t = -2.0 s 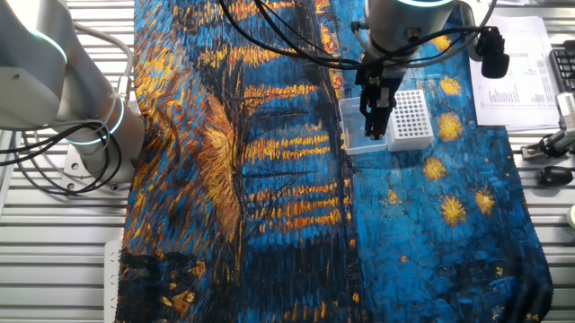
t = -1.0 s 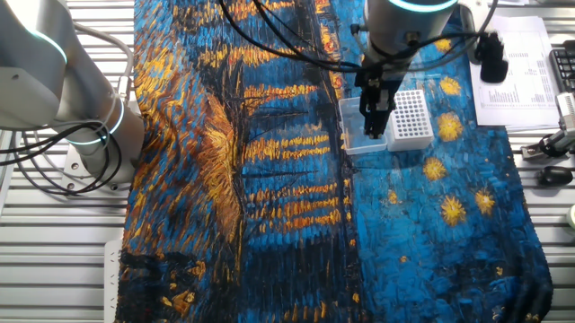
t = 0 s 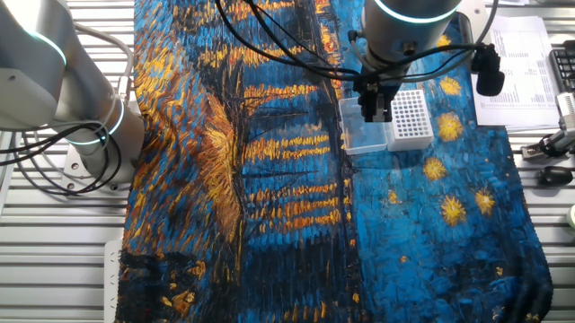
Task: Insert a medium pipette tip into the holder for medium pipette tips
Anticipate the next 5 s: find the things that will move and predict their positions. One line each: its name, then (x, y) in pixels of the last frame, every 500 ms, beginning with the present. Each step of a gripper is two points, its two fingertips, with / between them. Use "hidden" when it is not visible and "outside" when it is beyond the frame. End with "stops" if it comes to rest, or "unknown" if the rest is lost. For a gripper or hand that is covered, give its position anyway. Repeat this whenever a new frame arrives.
gripper: (367, 111)/(367, 113) (367, 112)/(367, 112) (367, 112)/(367, 112) (371, 112)/(371, 112) (371, 113)/(371, 113) (372, 110)/(372, 110) (381, 93)/(381, 93) (408, 75)/(408, 75) (413, 77)/(413, 77) stops

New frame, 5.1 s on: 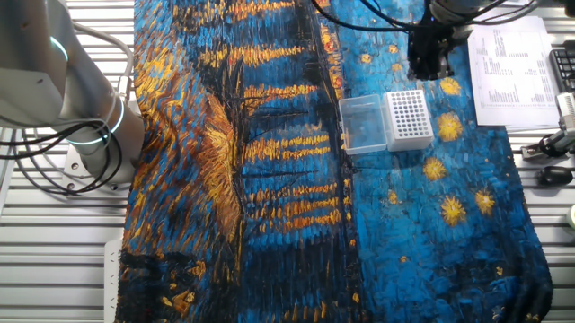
gripper: (412, 78)/(412, 78) (415, 61)/(415, 61) (416, 60)/(416, 60) (416, 56)/(417, 63) (423, 54)/(425, 62) (428, 57)/(430, 64) (429, 56)/(431, 63) (435, 57)/(438, 64) (430, 62)/(431, 70) (434, 62)/(436, 69) (434, 66)/(436, 73)

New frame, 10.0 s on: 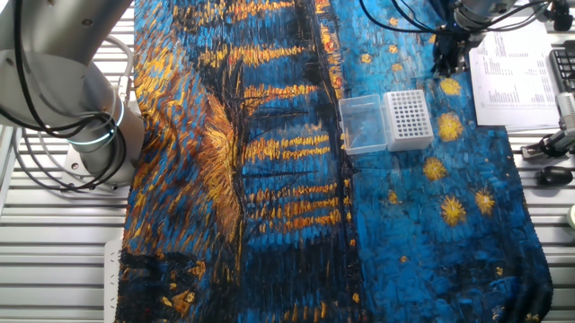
clear pipette tip: (437, 76) (438, 74) (441, 61) (440, 56) (439, 55) hidden hidden hidden hidden hidden hidden
gripper: (434, 70)/(436, 77) (436, 68)/(437, 71) (438, 57)/(439, 59) (439, 52)/(440, 54) (438, 53)/(440, 54) (437, 53)/(440, 54) (437, 53)/(440, 54) (437, 58)/(440, 58) (431, 65)/(434, 65) (425, 72)/(428, 72) (415, 76)/(418, 76)

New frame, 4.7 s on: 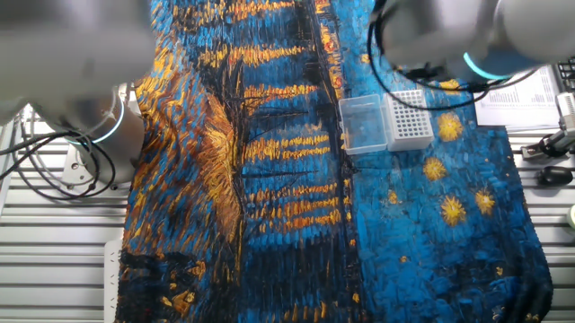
gripper: (419, 75)/(422, 75) (415, 73)/(418, 73) (411, 75)/(414, 74) (410, 75)/(413, 75) (409, 75)/(412, 75) (407, 76)/(410, 76) (407, 76)/(409, 76) (406, 78)/(409, 77) (405, 81)/(408, 81) stops

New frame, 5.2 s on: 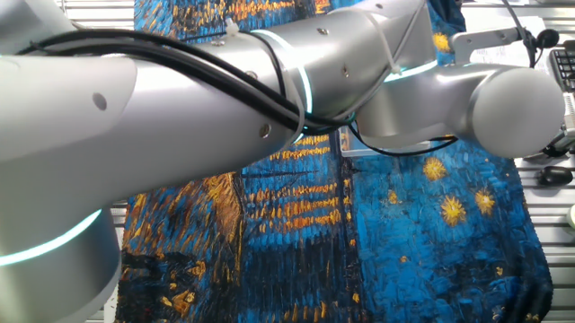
gripper: (404, 82)/(407, 82) (405, 82)/(407, 81) (405, 82)/(408, 82) (405, 81)/(408, 81) (404, 82)/(407, 81) (405, 84)/(408, 83) (407, 87)/(410, 86) (404, 89)/(413, 85) (404, 85)/(413, 82) (401, 75)/(410, 74) (404, 70)/(413, 69)

